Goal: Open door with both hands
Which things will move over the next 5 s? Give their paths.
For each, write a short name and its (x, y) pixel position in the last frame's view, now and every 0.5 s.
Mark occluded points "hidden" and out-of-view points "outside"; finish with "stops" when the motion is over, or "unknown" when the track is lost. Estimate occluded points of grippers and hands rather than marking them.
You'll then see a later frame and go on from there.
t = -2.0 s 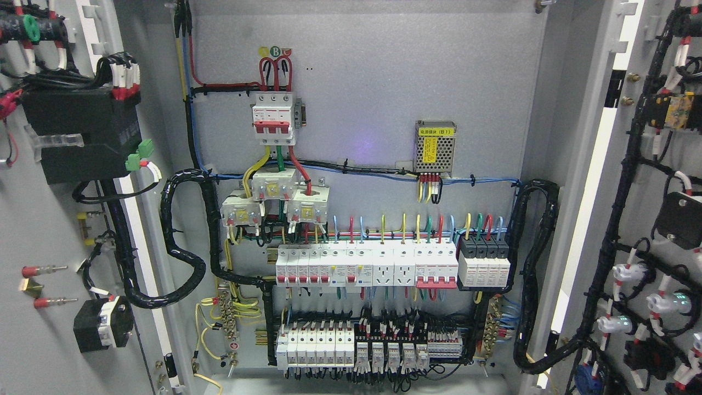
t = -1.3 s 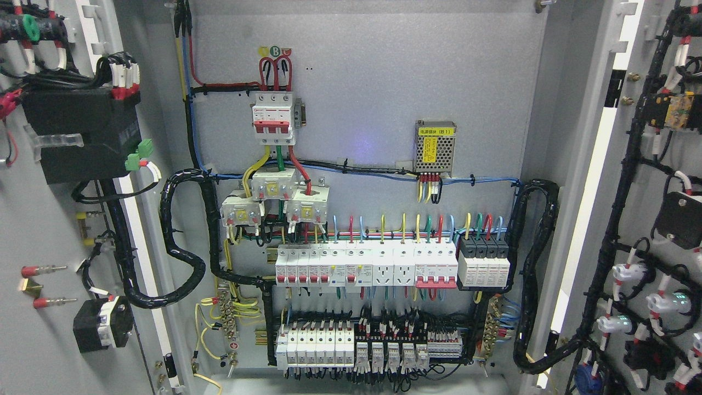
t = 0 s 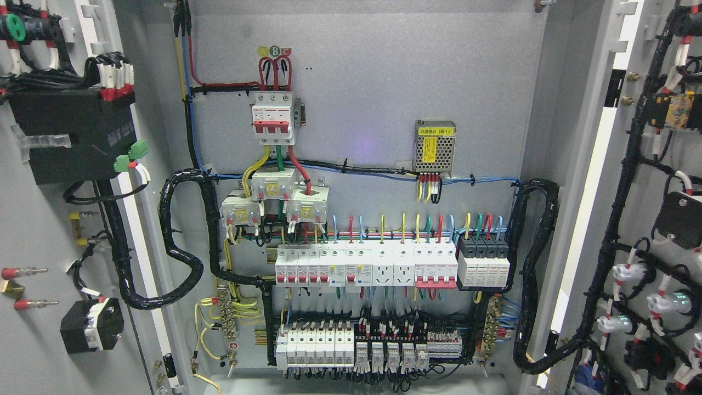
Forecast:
grey cabinet door with black meter and green connectors: (66, 206) (64, 208) (62, 210) (61, 212) (59, 214) stops

